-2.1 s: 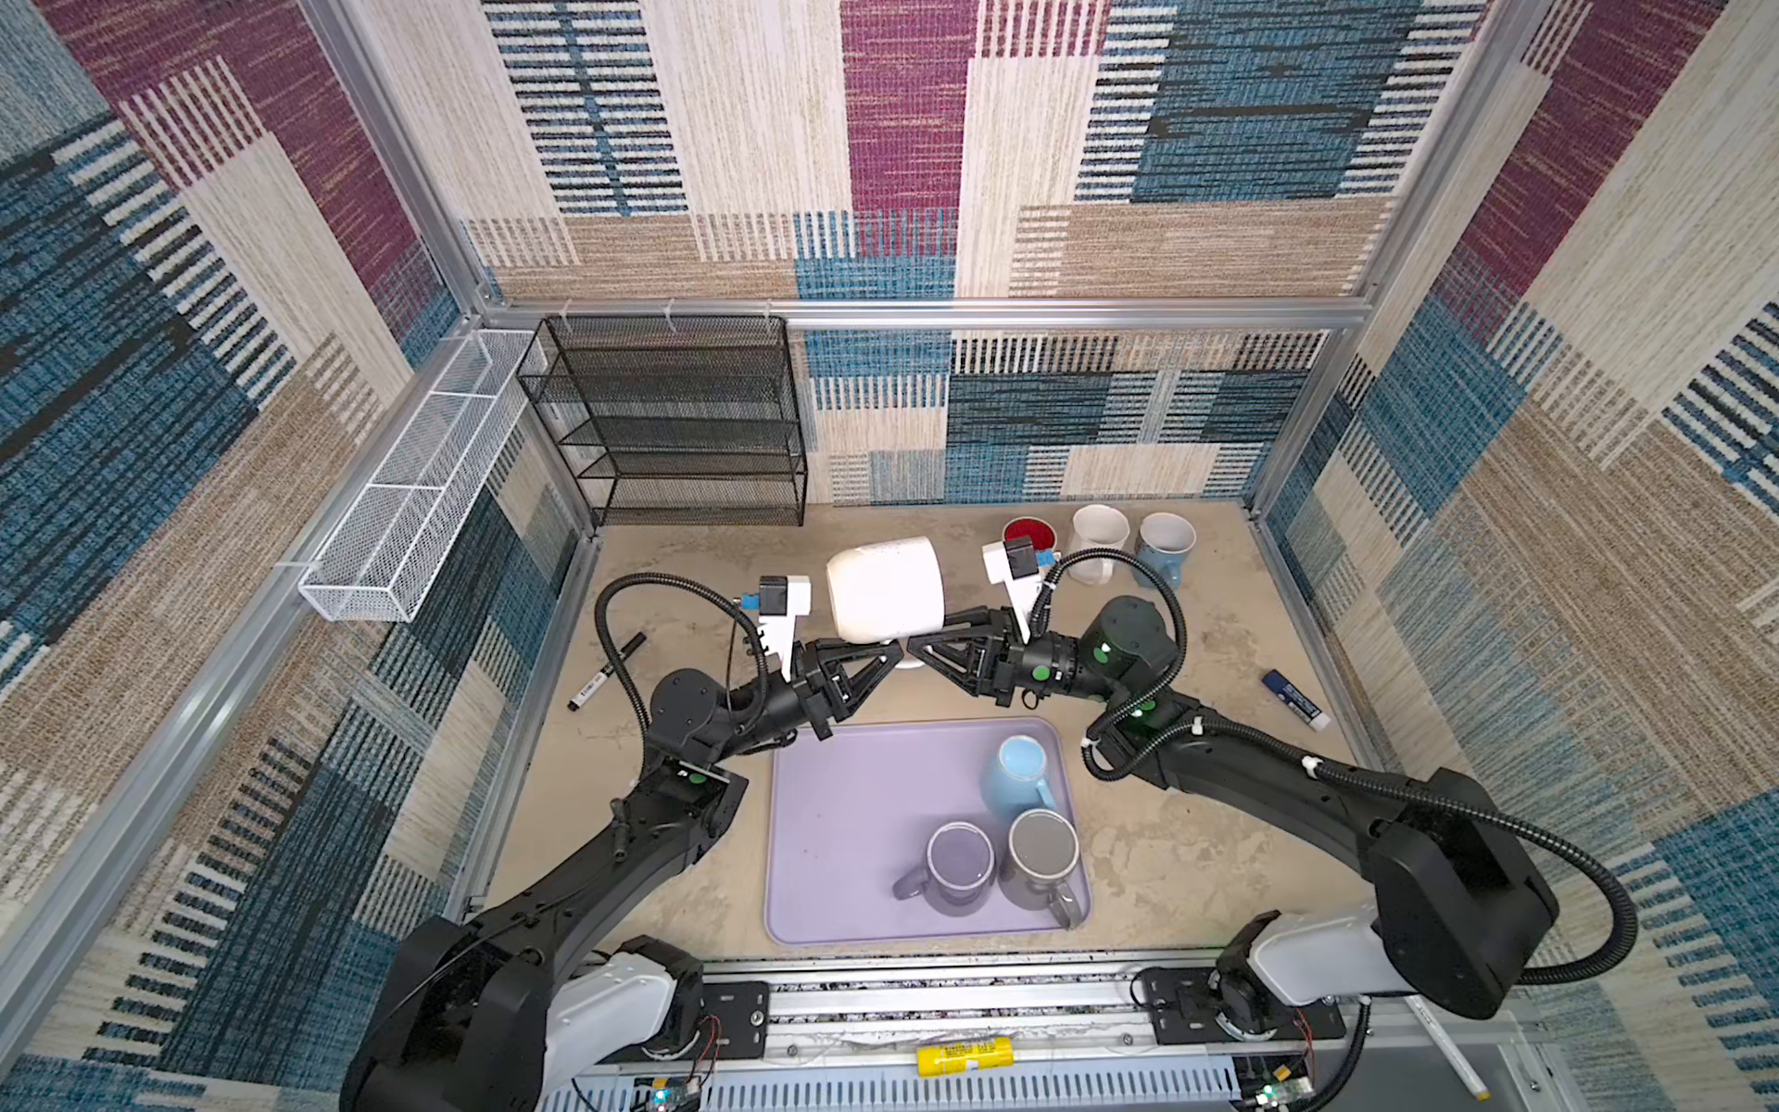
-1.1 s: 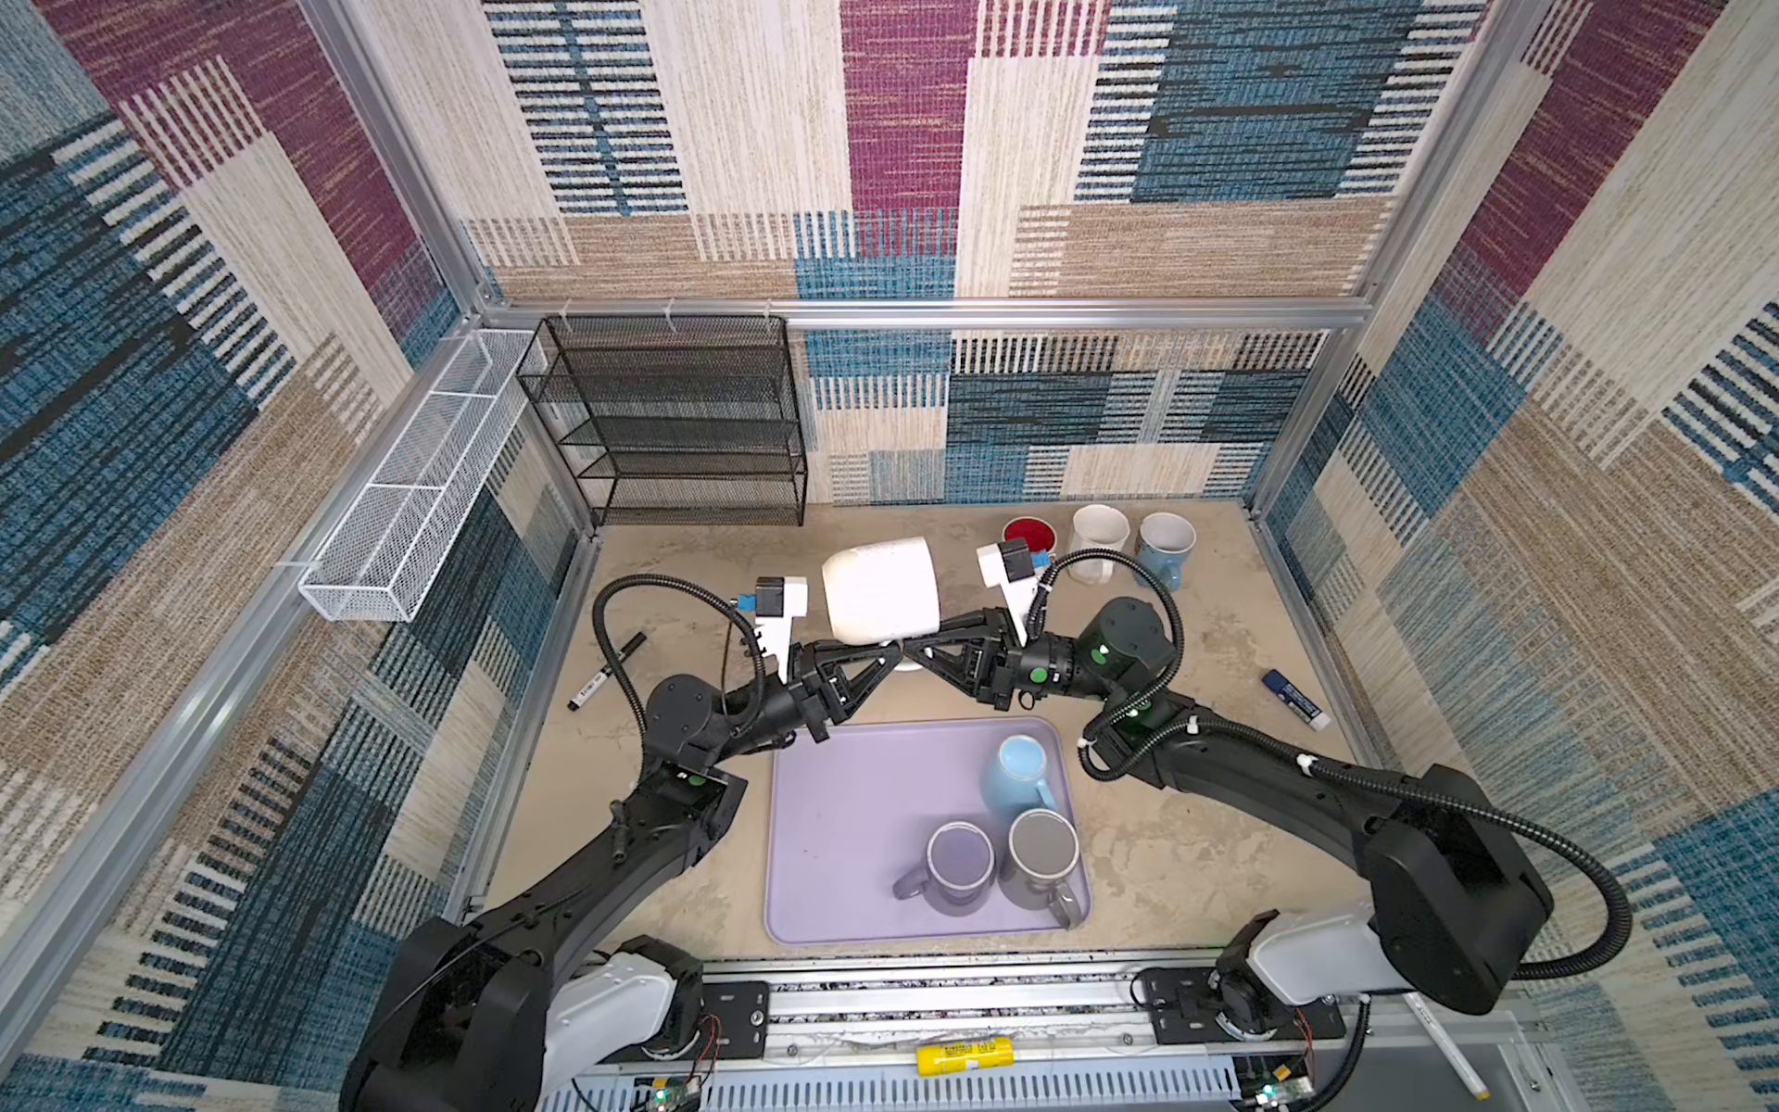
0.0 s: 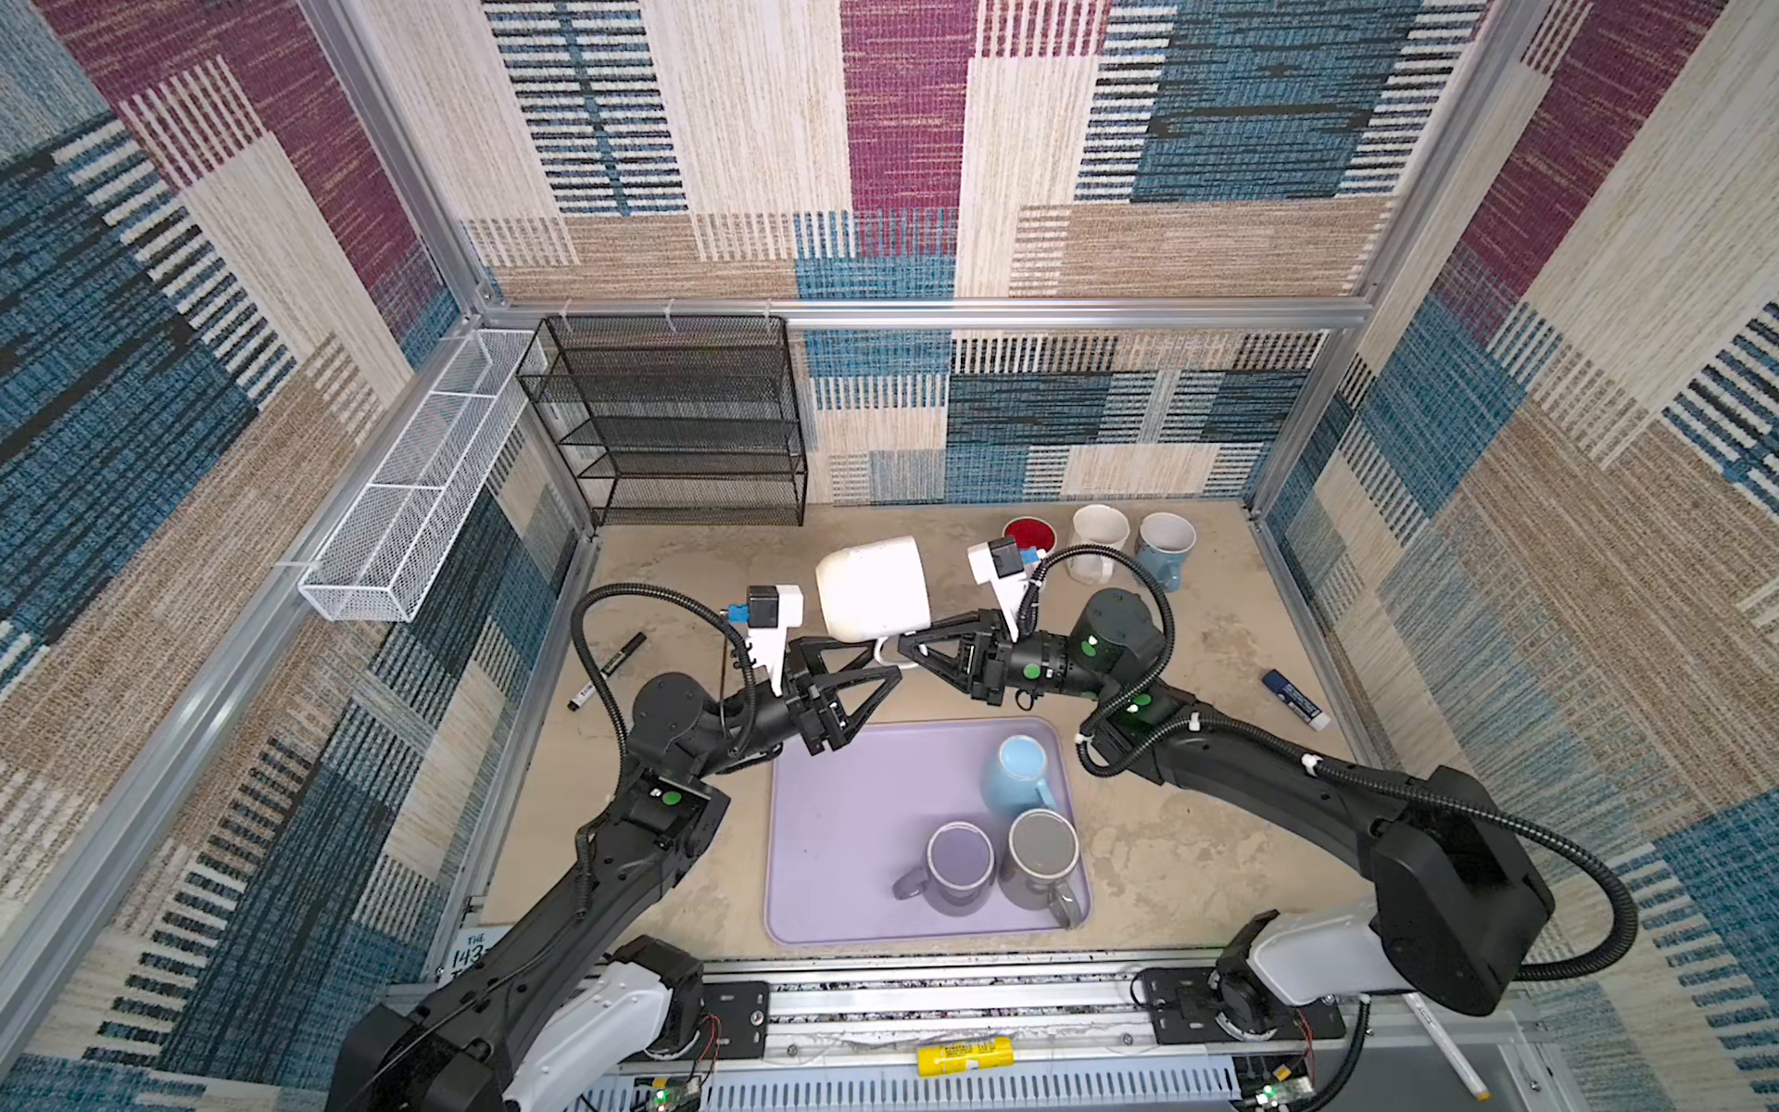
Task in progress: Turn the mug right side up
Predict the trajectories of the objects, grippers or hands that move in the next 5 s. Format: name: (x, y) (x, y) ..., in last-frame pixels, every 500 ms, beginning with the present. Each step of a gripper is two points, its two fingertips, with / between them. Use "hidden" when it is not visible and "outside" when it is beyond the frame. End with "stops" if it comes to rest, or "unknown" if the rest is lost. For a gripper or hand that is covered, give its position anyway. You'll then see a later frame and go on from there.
white mug: (873, 592) (876, 573) (915, 553) (929, 549) (944, 547) (958, 545) stops
robot's left gripper: (878, 642)/(896, 670) (856, 650)/(884, 673) (847, 654)/(878, 672) (843, 658)/(875, 674) (838, 657)/(871, 674) (835, 657)/(868, 675) (832, 663)/(866, 681) (830, 665)/(865, 685) stops
robot's right gripper: (900, 643)/(901, 637) (900, 622)/(904, 617) (929, 597)/(935, 595) (943, 584)/(952, 582) (952, 583)/(963, 582) (966, 573)/(977, 571) stops

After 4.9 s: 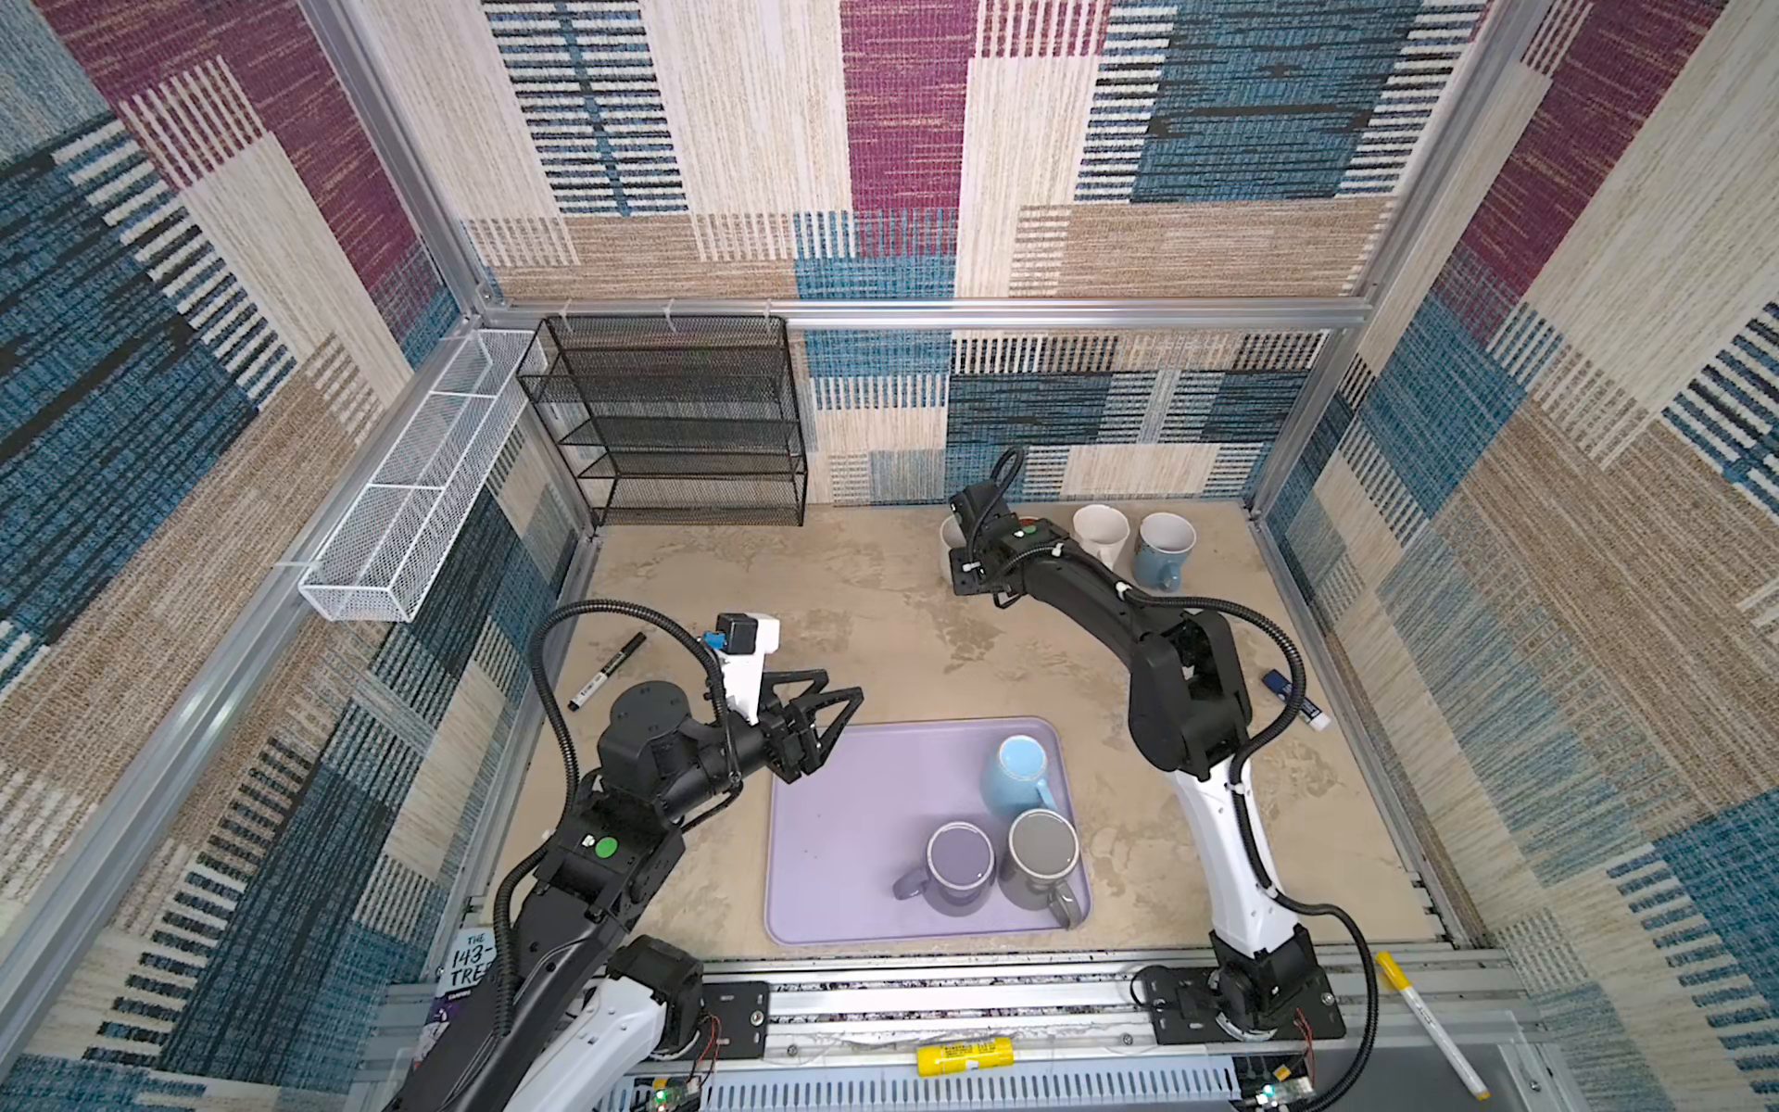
robot's left gripper: (828, 675)/(860, 693) (831, 681)/(863, 697) (842, 724)/(868, 734) (846, 778)/(869, 775) (873, 810)/(902, 811) (876, 828)/(910, 841) (885, 845)/(922, 870) (902, 855)/(937, 888) (909, 865)/(938, 900) (909, 870)/(931, 899) (916, 872)/(928, 888)
robot's right gripper: (967, 573)/(988, 570) (973, 557)/(994, 554) (1006, 536)/(1023, 536) (1005, 558)/(1021, 558) (1012, 568)/(1028, 568) (1020, 568)/(1036, 569) (1023, 571)/(1039, 571) stops

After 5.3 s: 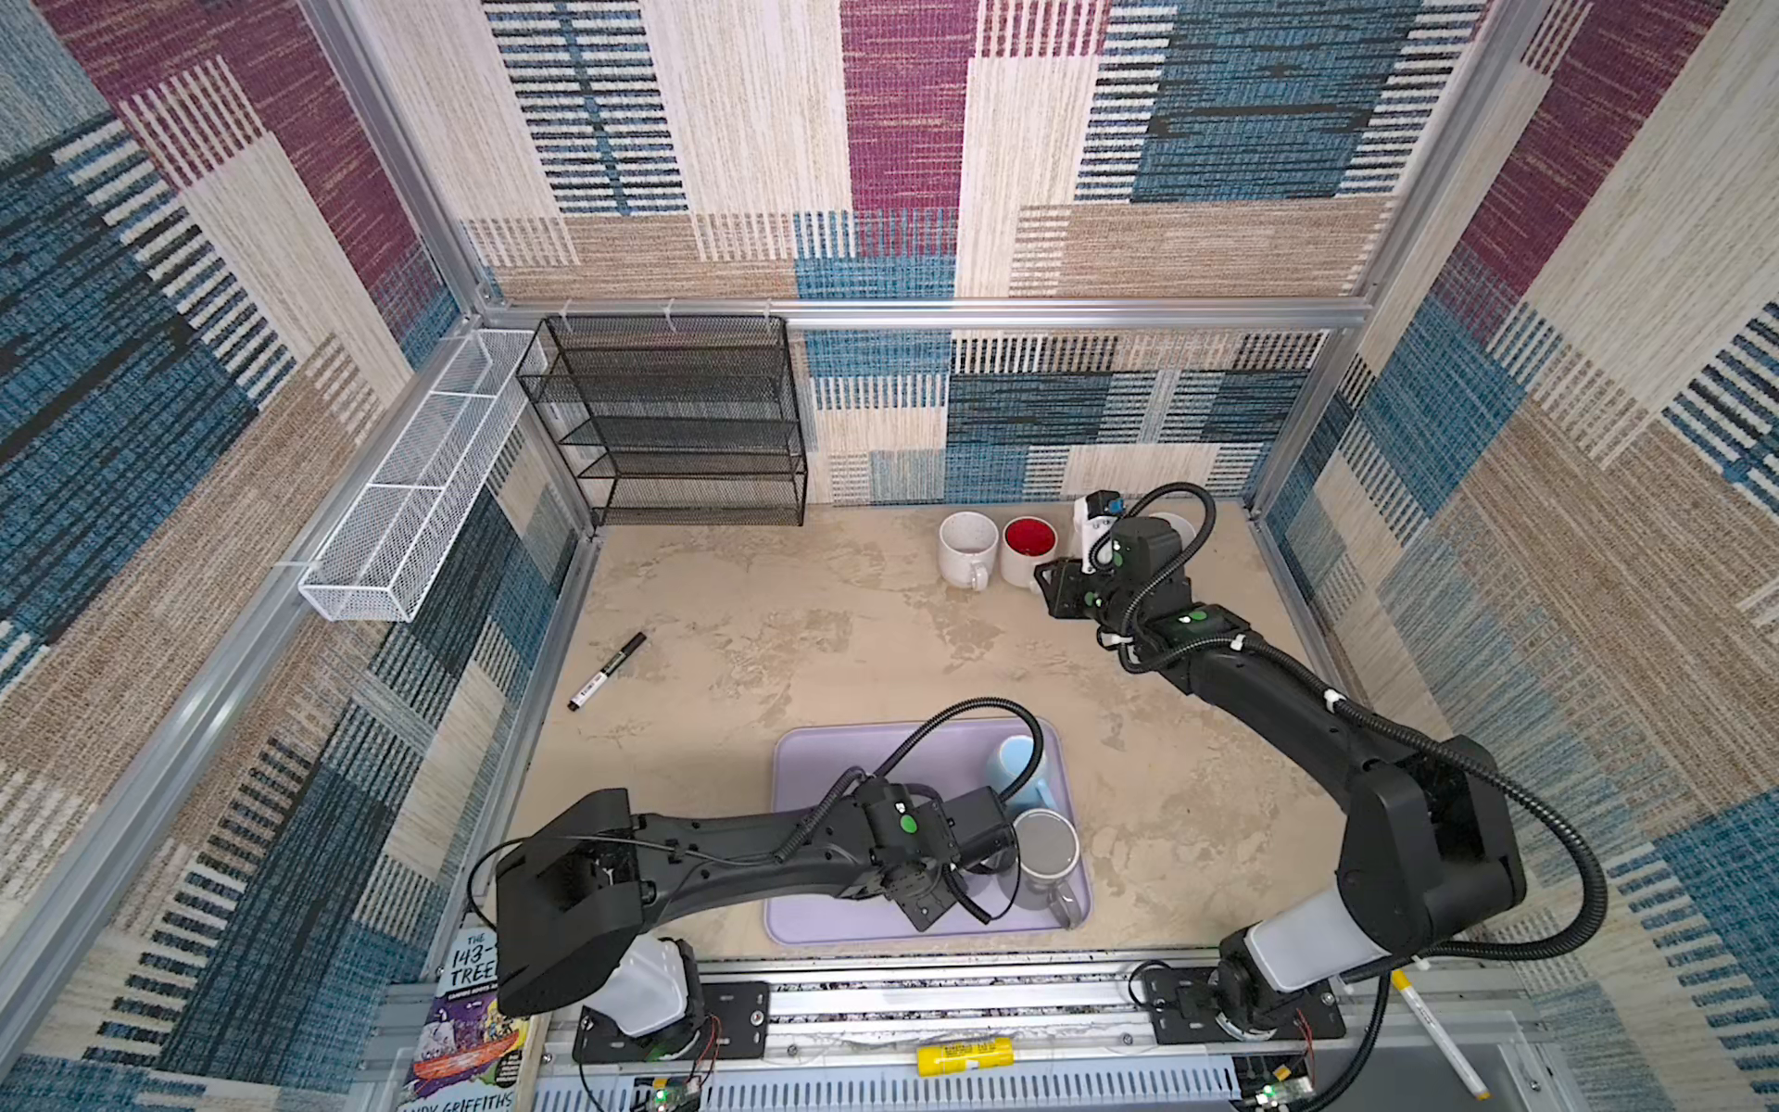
purple mug: (981, 865) (965, 831) (930, 803) (901, 766) (890, 700) (878, 620) (870, 576) (881, 581) stops
robot's left gripper: (918, 873)/(925, 882) (904, 853)/(911, 861) (887, 835)/(895, 842) (864, 799)/(873, 803) (863, 740)/(872, 743) (863, 659)/(870, 661) (863, 620)/(869, 623) (877, 626)/(881, 630) (879, 633)/(884, 638) stops
robot's right gripper: (1037, 570)/(1053, 571) (1037, 571)/(1052, 572) (1030, 581)/(1043, 581) (1017, 593)/(1028, 592) (1001, 596)/(1012, 594) (976, 605)/(985, 601) (951, 618)/(957, 608) (927, 639)/(930, 619) (910, 652)/(908, 628) (900, 646)/(898, 632) (898, 641)/(896, 631)

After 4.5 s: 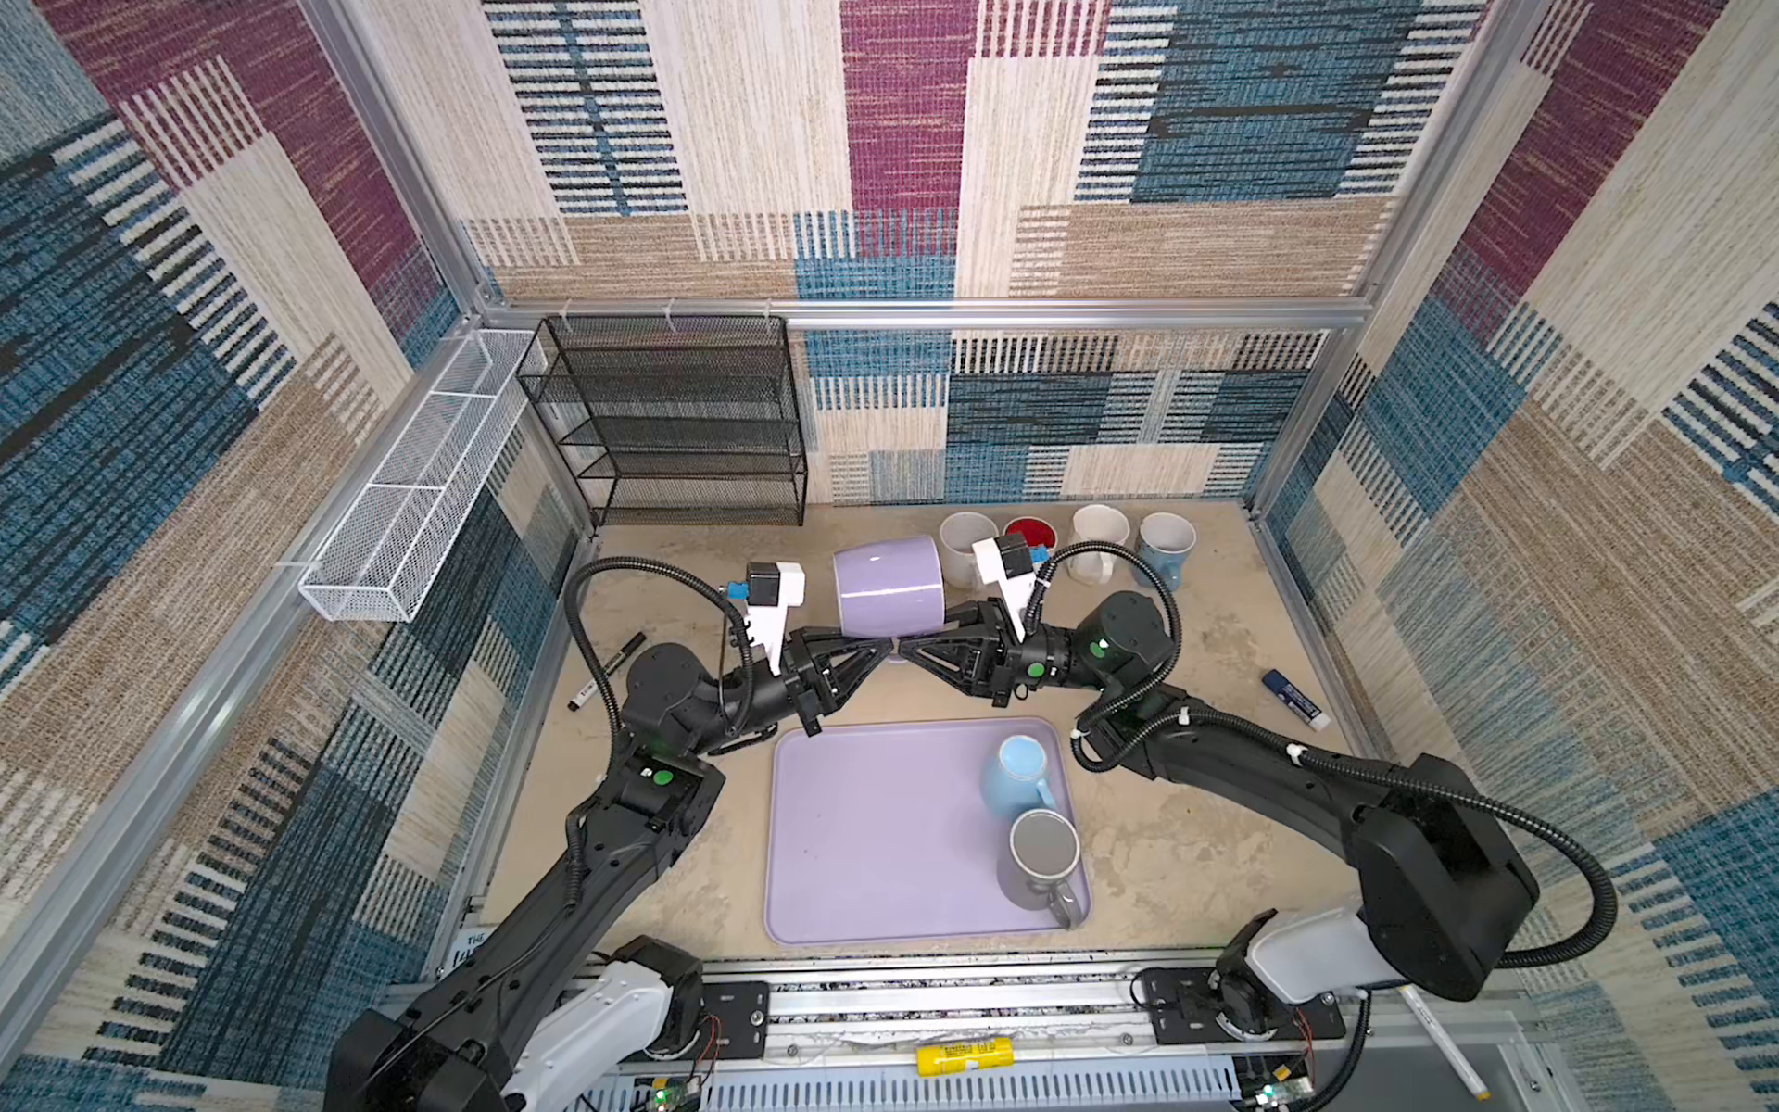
purple mug: (887, 589) (887, 589) (887, 589) (886, 589) (882, 588) (887, 581) (889, 565) (894, 546) stops
robot's left gripper: (886, 636)/(889, 641) (889, 636)/(892, 641) (889, 636)/(893, 642) (887, 638)/(890, 644) (879, 630)/(895, 651) (866, 627)/(891, 646) (850, 634)/(881, 646) (824, 639)/(859, 641) (810, 648)/(847, 647) (802, 648)/(840, 649) (796, 650)/(835, 651)
robot's right gripper: (900, 646)/(898, 632) (898, 641)/(896, 631) (898, 641)/(896, 633) (896, 641)/(895, 634) (896, 641)/(895, 634) (900, 632)/(901, 625) (900, 617)/(903, 611) (903, 597)/(908, 593) (907, 575)/(915, 573) stops

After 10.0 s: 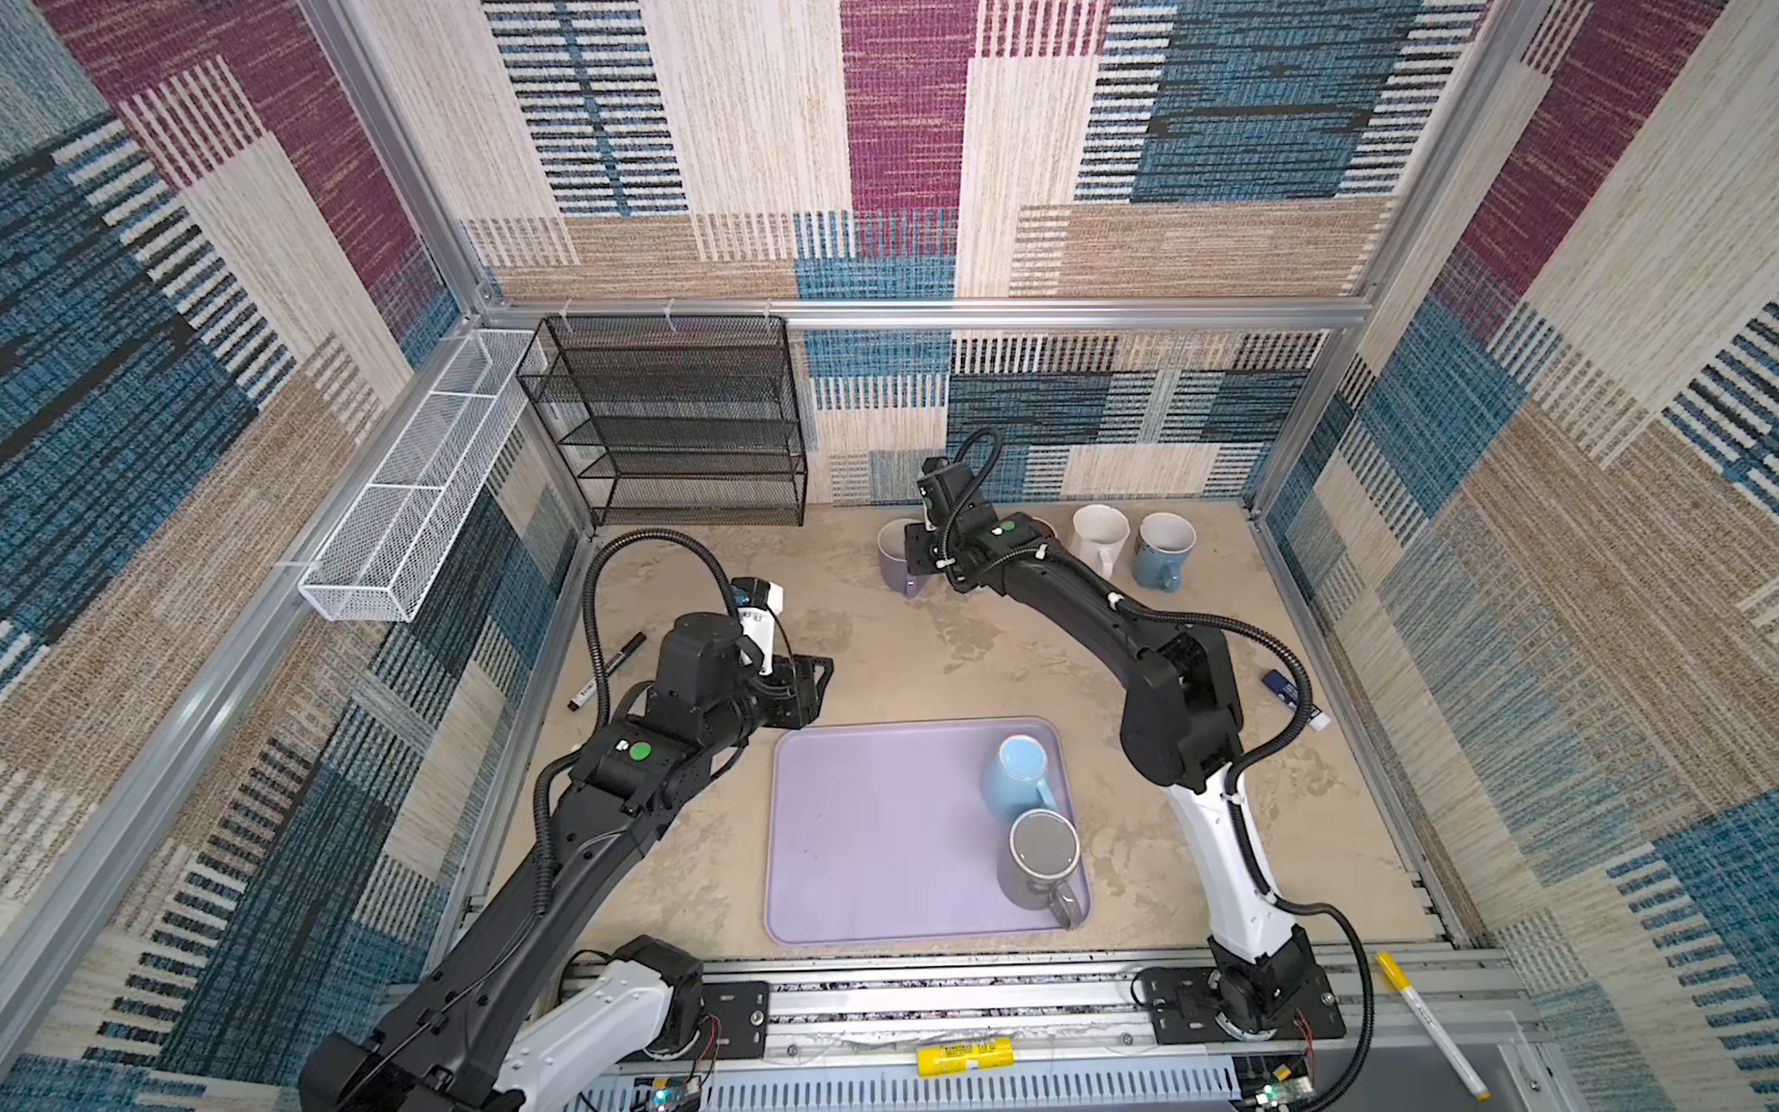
light blue mug: (1017, 776) (1017, 776) (1017, 776) (1017, 776) (1017, 776) (1017, 776) (1017, 776) (1012, 771) (1002, 754) (995, 740) (995, 737)
robot's left gripper: (792, 664)/(832, 666) (793, 665)/(832, 668) (811, 669)/(848, 674) (830, 674)/(865, 681) (840, 676)/(874, 682) (857, 676)/(891, 684) stops
robot's right gripper: (908, 546)/(936, 543) (921, 520)/(951, 516) (912, 523)/(939, 516) (930, 568)/(953, 557) (985, 663)/(1007, 651) (1022, 734)/(1047, 724) (1039, 788)/(1064, 779) (1028, 794)/(1052, 786) (1008, 762)/(1029, 755) stops

